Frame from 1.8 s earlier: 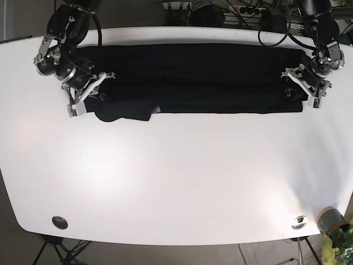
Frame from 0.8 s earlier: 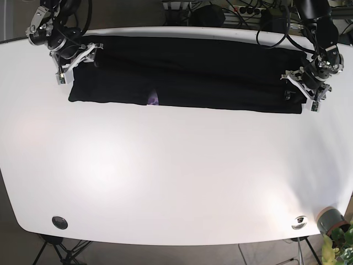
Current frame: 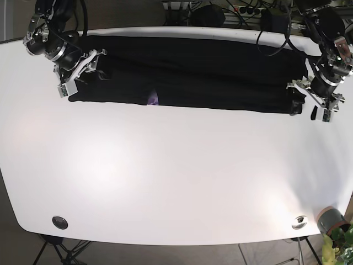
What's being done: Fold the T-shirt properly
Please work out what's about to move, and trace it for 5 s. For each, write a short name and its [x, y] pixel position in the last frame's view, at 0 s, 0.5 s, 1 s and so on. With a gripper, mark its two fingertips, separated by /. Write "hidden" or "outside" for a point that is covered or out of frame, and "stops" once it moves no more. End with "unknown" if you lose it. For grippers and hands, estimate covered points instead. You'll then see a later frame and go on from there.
black printed T-shirt: [188, 73] [188, 73] [191, 86] [187, 102] [185, 102] [185, 102] [184, 102] [185, 102] [186, 99] [187, 95] [188, 92]
robot's left gripper: [312, 116]/[293, 112] [296, 85]/[279, 82] [295, 92]/[278, 89] [294, 102]/[278, 100] [308, 117]/[291, 115] [305, 126]/[288, 125] [293, 125]/[277, 123] [288, 123]/[288, 123] [297, 121]/[297, 121] [293, 101]/[293, 101] [305, 98]/[289, 93]
robot's right gripper: [108, 78]/[95, 81] [116, 76]/[107, 78] [117, 86]/[110, 87] [111, 105]/[104, 105] [109, 105]/[102, 105] [109, 105]/[102, 106] [109, 105]/[102, 106] [109, 105]/[101, 106] [111, 105]/[104, 106] stops

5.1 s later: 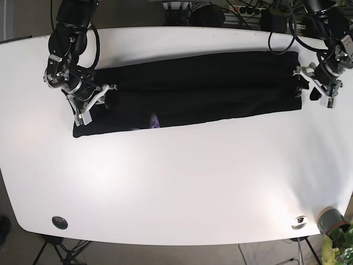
black printed T-shirt: [189, 91] [190, 91] [190, 91] [190, 91] [190, 91] [187, 92] [180, 94] [162, 95] [158, 95] stops
robot's left gripper: [310, 100]/[293, 96] [316, 83]/[302, 83] [310, 77]/[297, 78] [301, 83]/[290, 85] [288, 86]/[281, 86] [283, 84]/[282, 84] [260, 103]/[258, 102] [219, 119]/[217, 119] [198, 117]/[196, 116] [190, 117]/[179, 116] [181, 127]/[167, 118]

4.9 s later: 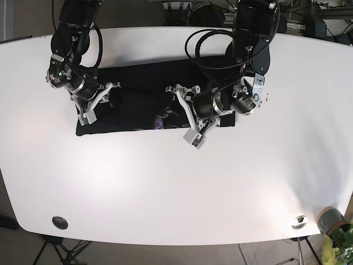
robot's left gripper: [176, 125]/[162, 117] [215, 132]/[200, 124] [235, 116]/[233, 115] [225, 103]/[222, 103] [166, 88]/[164, 86] [187, 113]/[185, 111] [223, 112]/[221, 111] [237, 99]/[235, 98] [237, 111]/[235, 110] stops
robot's right gripper: [118, 104]/[110, 105] [119, 104]/[112, 105] [122, 104]/[114, 105] [122, 104]/[114, 105] [122, 104]/[114, 105] [122, 105]/[114, 106] [113, 122]/[100, 119] [81, 133]/[69, 123] [78, 118]/[67, 107] [99, 112]/[87, 103] [107, 108]/[96, 102]

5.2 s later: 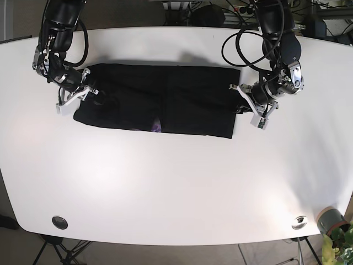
black printed T-shirt: [159, 99] [148, 105] [141, 105] [148, 105] [145, 104] [145, 104] [145, 104] [144, 104] [144, 108] [144, 111] [148, 114]
robot's left gripper: [236, 112]/[234, 111] [220, 112]/[218, 111] [186, 107]/[185, 106] [182, 107]/[180, 106] [183, 107]/[181, 106] [183, 109]/[181, 108] [190, 118]/[188, 117] [162, 106]/[161, 104] [155, 84]/[153, 82] [160, 86]/[159, 84] [174, 114]/[173, 112]
robot's right gripper: [104, 103]/[102, 102] [100, 114]/[99, 114] [119, 120]/[118, 120] [147, 114]/[145, 114] [159, 114]/[141, 119] [161, 113]/[141, 120] [137, 119]/[118, 122] [117, 143]/[113, 143] [117, 144]/[114, 144] [114, 141]/[111, 141] [109, 134]/[106, 134]

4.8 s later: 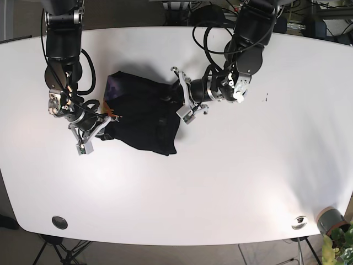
black printed T-shirt: [143, 113] [154, 116] [165, 120] [176, 121] [177, 120] [177, 120] [212, 121] [247, 122] [281, 118] [311, 109] [341, 100]
robot's left gripper: [169, 103]/[167, 101] [181, 126]/[179, 125] [189, 141]/[187, 140] [210, 152]/[209, 150] [218, 165]/[202, 158] [194, 157]/[173, 151] [185, 131]/[166, 124] [245, 127]/[227, 122] [295, 117]/[279, 113] [327, 107]/[312, 103] [350, 102]/[335, 98]
robot's right gripper: [112, 137]/[109, 137] [113, 127]/[110, 128] [130, 109]/[127, 110] [149, 102]/[146, 103] [144, 108]/[141, 110] [125, 116]/[122, 117] [118, 118]/[115, 118] [118, 119]/[115, 120] stops

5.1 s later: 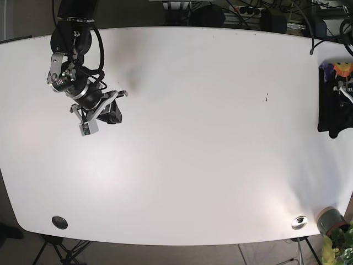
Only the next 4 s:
robot's left gripper: outside/[338, 101] [344, 117]/[327, 113] [309, 128]/[290, 123] [280, 120]/[264, 116] [260, 66]/[242, 64] [258, 18]/[241, 17] outside outside [245, 6]/[232, 5]
robot's right gripper: [119, 121]/[115, 122] [118, 123]/[115, 124] [110, 126]/[107, 127] [103, 108]/[100, 109] [92, 61]/[89, 62] [96, 19]/[93, 21] outside outside outside

